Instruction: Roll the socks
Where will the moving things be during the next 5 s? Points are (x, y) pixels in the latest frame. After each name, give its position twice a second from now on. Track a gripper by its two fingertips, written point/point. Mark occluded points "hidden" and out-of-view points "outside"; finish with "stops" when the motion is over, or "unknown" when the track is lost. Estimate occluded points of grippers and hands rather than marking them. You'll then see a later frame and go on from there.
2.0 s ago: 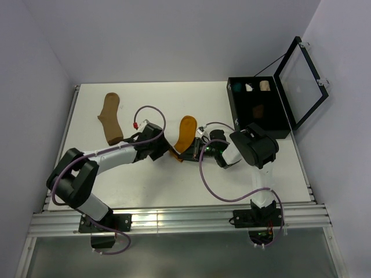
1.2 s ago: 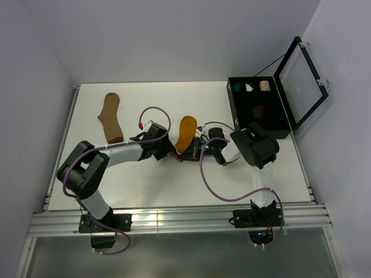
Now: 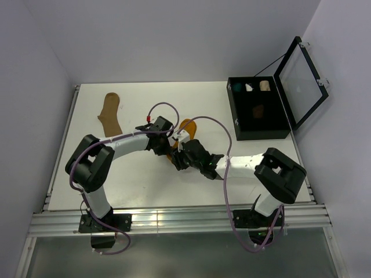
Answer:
orange sock: (183, 140) (183, 140) (182, 140) (180, 143) (178, 144) stops
robot's left gripper: (167, 153)/(169, 153) (167, 153)/(169, 153) (165, 154)/(169, 152) (149, 155)/(162, 146) (151, 158)/(163, 149) (160, 159)/(171, 152) (166, 156)/(168, 155) (166, 155)/(167, 154) (166, 154)/(167, 153) (163, 152)/(166, 151) (150, 149)/(163, 142)
robot's right gripper: (172, 161)/(178, 156) (168, 161)/(174, 156) (173, 159)/(173, 159) (171, 161)/(171, 161) (172, 161)/(172, 161) (173, 161)/(173, 161) (174, 159)/(176, 159) (168, 158)/(175, 153) (168, 167)/(174, 160) (170, 160)/(170, 160) (170, 161)/(170, 161)

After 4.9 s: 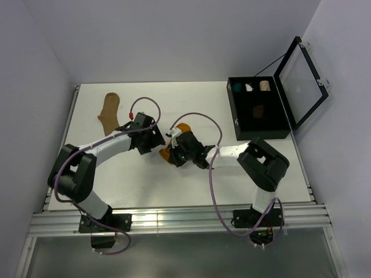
orange sock: (176, 144) (173, 146) (173, 146) (172, 147) (172, 147) (172, 145) (172, 145) (170, 147) stops
robot's left gripper: (151, 150)/(164, 143) (148, 158)/(160, 149) (154, 159)/(165, 152) (161, 155)/(162, 154) (160, 155)/(161, 154) (161, 153)/(163, 153) (162, 153)/(163, 153) (152, 152)/(163, 147) (141, 155)/(151, 148) (150, 159)/(158, 152) (154, 159)/(160, 153)
robot's right gripper: (170, 160)/(170, 160) (169, 161)/(169, 161) (169, 160)/(169, 160) (171, 158)/(171, 158) (165, 155)/(172, 150) (165, 167)/(171, 158) (167, 164)/(170, 159) (165, 163)/(165, 163) stops

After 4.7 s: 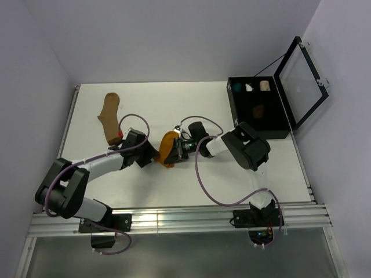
robot's left gripper: (151, 160)/(159, 153) (157, 156)/(159, 154) (161, 151)/(163, 150) (163, 151)/(165, 150) (163, 151)/(165, 150) (160, 152)/(167, 149) (148, 154)/(160, 146) (153, 157)/(163, 150) (156, 157)/(164, 152) (157, 155)/(165, 150) (149, 154)/(159, 149)
robot's right gripper: (165, 162)/(165, 162) (166, 161)/(166, 161) (171, 152)/(177, 150) (165, 162)/(172, 154) (166, 164)/(172, 157) (169, 160)/(169, 160) (169, 162)/(169, 162) (168, 164)/(168, 164) (167, 164)/(167, 164) (166, 161)/(166, 161) (167, 161)/(167, 161)

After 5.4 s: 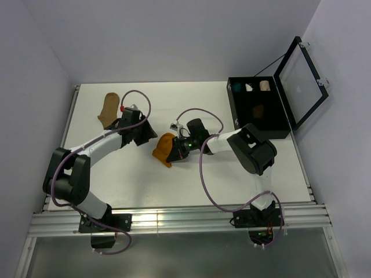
robot's left gripper: (149, 140)/(157, 136) (160, 143)/(166, 140) (162, 142)/(168, 139) (163, 143)/(169, 140) (162, 141)/(168, 137) (143, 130)/(152, 121) (148, 155)/(156, 148) (152, 155)/(156, 151) (153, 153)/(155, 151) (152, 154)/(155, 152) (150, 154)/(153, 153)
robot's right gripper: (167, 161)/(167, 161) (167, 161)/(167, 161) (166, 159)/(166, 159) (164, 158)/(164, 158) (164, 160)/(164, 160) (164, 160)/(164, 160) (164, 160)/(164, 160) (164, 160)/(164, 160) (166, 150)/(170, 149) (171, 146)/(174, 145) (175, 142)/(179, 142)

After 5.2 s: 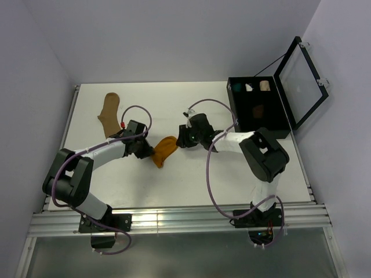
orange sock: (164, 151) (162, 152) (162, 151) (161, 148) (162, 148) (164, 147) (165, 145) (165, 146) (159, 155) stops
robot's left gripper: (150, 154)/(153, 153) (151, 154)/(153, 153) (149, 156)/(155, 152) (149, 156)/(154, 152) (153, 153)/(156, 151) (156, 151)/(158, 149) (156, 151)/(159, 149) (156, 150)/(159, 149) (148, 149)/(159, 144) (136, 160)/(145, 152) (142, 164)/(151, 155)
robot's right gripper: (176, 144)/(181, 142) (157, 157)/(163, 152) (161, 158)/(161, 158) (164, 157)/(164, 157) (162, 149)/(169, 144) (162, 161)/(168, 152) (162, 159)/(168, 150) (165, 155)/(165, 155) (163, 163)/(163, 163) (159, 167)/(160, 166) (158, 167)/(159, 167)

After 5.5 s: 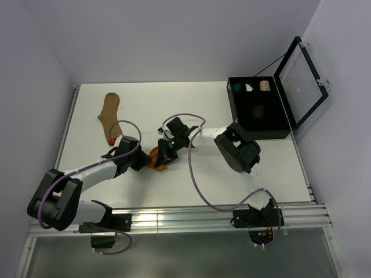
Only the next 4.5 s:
orange sock: (157, 159) (162, 154) (163, 153) (163, 153) (164, 152) (165, 151) (163, 152) stops
robot's left gripper: (147, 163)/(151, 158) (153, 155)/(156, 152) (153, 154)/(157, 152) (153, 154)/(157, 152) (154, 154)/(157, 152) (154, 154)/(158, 152) (153, 153)/(159, 150) (150, 152)/(161, 145) (148, 158)/(157, 150) (154, 154)/(158, 151)
robot's right gripper: (156, 167)/(157, 168) (164, 156)/(170, 153) (155, 166)/(161, 160) (158, 162)/(165, 157) (160, 165)/(166, 159) (159, 164)/(166, 158) (162, 159)/(162, 159) stops

